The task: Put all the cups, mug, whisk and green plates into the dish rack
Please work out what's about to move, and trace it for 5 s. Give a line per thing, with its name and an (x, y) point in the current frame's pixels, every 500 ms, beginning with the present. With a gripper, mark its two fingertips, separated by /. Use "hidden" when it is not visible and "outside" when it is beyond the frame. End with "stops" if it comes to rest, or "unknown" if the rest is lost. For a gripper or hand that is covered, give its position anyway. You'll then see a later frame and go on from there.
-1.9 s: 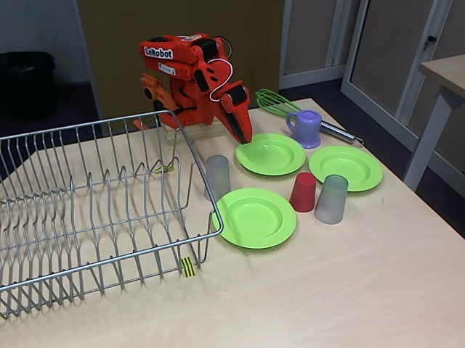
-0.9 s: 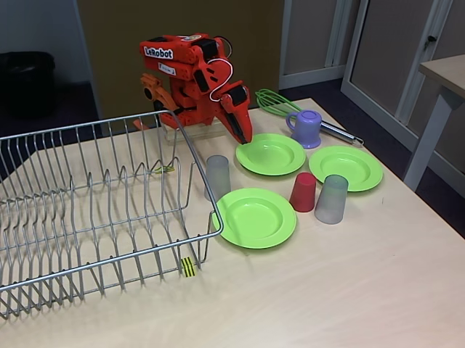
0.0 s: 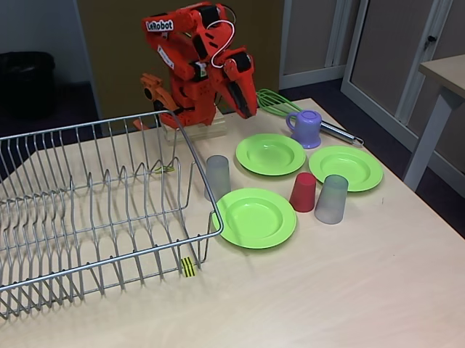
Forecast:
translucent grey cup: (331, 199) (331, 199) (331, 199) (331, 199) (332, 199) (333, 199) (339, 188) (288, 170) (182, 196) (66, 233) (69, 242)
gripper: (245, 123)/(245, 123) (289, 132)/(300, 130) (322, 153)/(328, 162) (347, 163)/(345, 183) (343, 177)/(342, 196) (342, 190)/(342, 201) (346, 177)/(349, 185) (313, 161)/(320, 166) (147, 157)/(145, 163) (80, 222)/(76, 231) (83, 232)/(79, 242)

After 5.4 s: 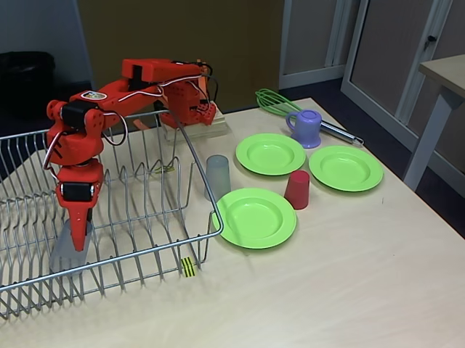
translucent grey cup: (71, 248) (71, 249) (70, 249) (61, 249) (67, 251) (73, 252) (77, 252) stops
gripper: (83, 235)/(80, 245) (82, 235)/(77, 250) (80, 235)/(74, 251) (70, 232)/(61, 249) (76, 232)/(65, 253) (79, 232)/(68, 255) (54, 225)/(39, 243) (31, 205)/(25, 209) (149, 164)/(150, 168) (222, 147)/(228, 152) (212, 145)/(224, 163)

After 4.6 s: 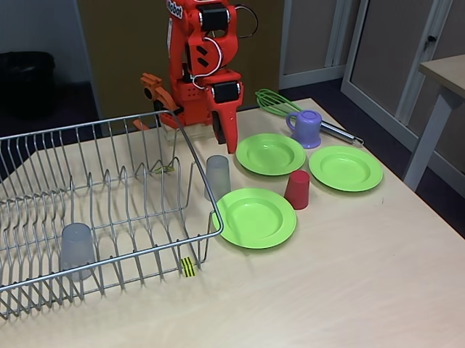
translucent grey cup: (217, 179) (217, 179) (217, 179) (217, 179) (217, 179) (218, 179) (221, 177) (228, 161) (211, 125) (180, 141) (144, 193)
gripper: (221, 146)/(228, 153) (213, 147)/(223, 166) (221, 154)/(221, 175) (223, 151)/(216, 172) (222, 158)/(214, 178) (216, 169)/(210, 186) (218, 169)/(214, 181) (224, 155)/(222, 165) (218, 122)/(222, 126) (146, 135)/(148, 140) (126, 202)/(126, 215)

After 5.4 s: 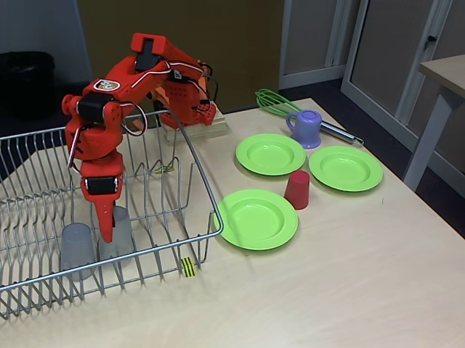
red cup: (297, 190) (297, 190) (297, 190) (297, 190) (297, 190) (297, 190) (297, 190) (297, 190) (297, 190) (300, 189) (282, 168)
gripper: (110, 222)/(108, 237) (105, 219)/(100, 248) (104, 207)/(98, 236) (174, 161)/(179, 183) (250, 146)/(253, 165) (291, 155)/(289, 175) (307, 164)/(305, 184) (310, 172)/(308, 192) (303, 181)/(301, 197) (304, 182)/(304, 191) (306, 162)/(311, 170)

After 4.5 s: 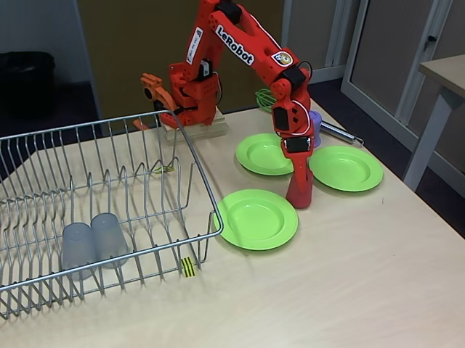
red cup: (300, 189) (282, 168) (210, 166) (153, 204) (142, 236) (141, 250) stops
gripper: (304, 182)/(304, 191) (306, 162)/(311, 170) (214, 147)/(218, 150) (153, 198)/(152, 208) (142, 229)/(140, 242) (144, 239)/(143, 257) (145, 233)/(143, 262) (158, 206)/(159, 234) (208, 157)/(213, 179) (285, 119)/(284, 138) (306, 101)/(298, 117)

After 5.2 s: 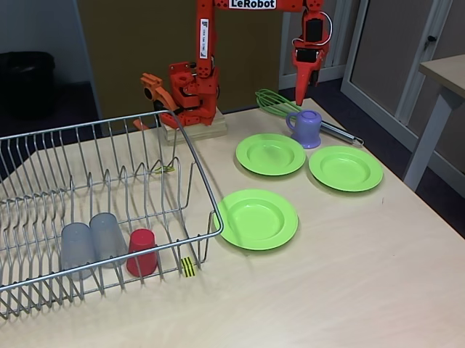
purple mug: (305, 129) (305, 129) (305, 129) (305, 128) (305, 124) (305, 110) (251, 140) (198, 170) (156, 198) (165, 217) (174, 236)
gripper: (313, 92)/(302, 108) (321, 101)/(307, 119) (321, 114)/(308, 133) (316, 122)/(308, 135) (317, 117)/(312, 128) (316, 103)/(315, 115) (271, 111)/(275, 122) (192, 132)/(194, 142) (165, 185)/(166, 204) (171, 201)/(174, 221) (179, 217)/(184, 238)

